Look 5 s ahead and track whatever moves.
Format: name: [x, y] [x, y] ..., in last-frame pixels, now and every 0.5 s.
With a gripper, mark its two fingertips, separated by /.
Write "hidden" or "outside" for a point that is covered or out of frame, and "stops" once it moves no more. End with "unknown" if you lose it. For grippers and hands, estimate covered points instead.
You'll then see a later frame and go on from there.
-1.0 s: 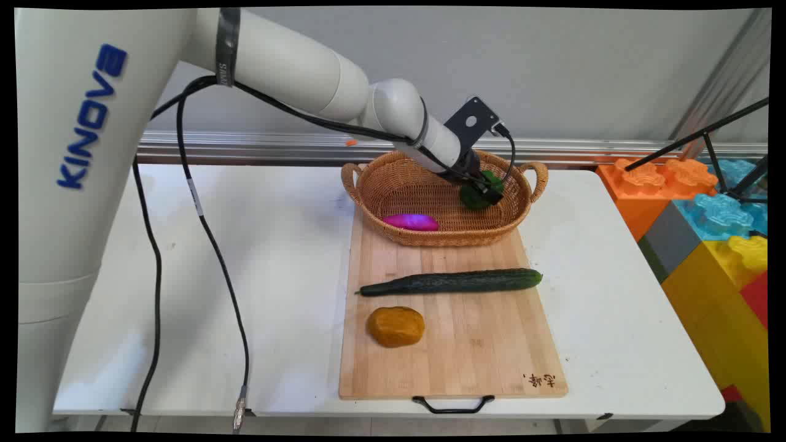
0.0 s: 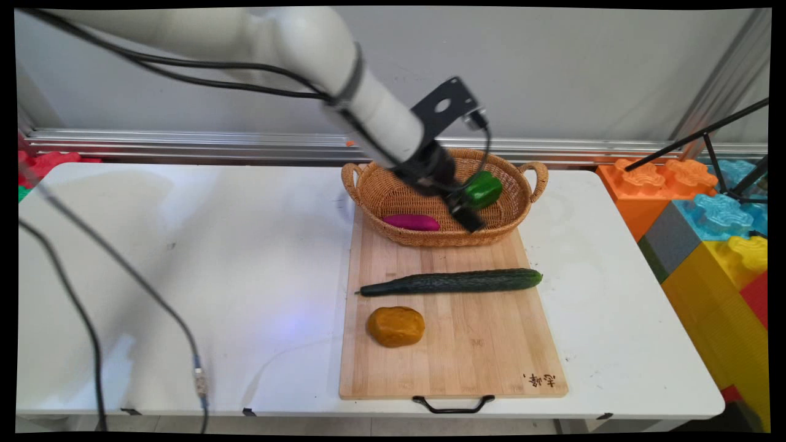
yellow-brown potato: [395, 327] [395, 327] [395, 327] [395, 327] [397, 326] [404, 320] [426, 291] [442, 222] [426, 176] [417, 177] [415, 180]
black two-finger gripper: [479, 228]/[468, 188] [405, 284]/[403, 235] [372, 328]/[372, 275] [377, 349]/[376, 294] [392, 350]/[389, 302] [408, 336]/[405, 303] [431, 307]/[426, 275] [446, 238]/[440, 209] [432, 187]/[427, 165] [423, 188]/[419, 166] [425, 193]/[419, 165]

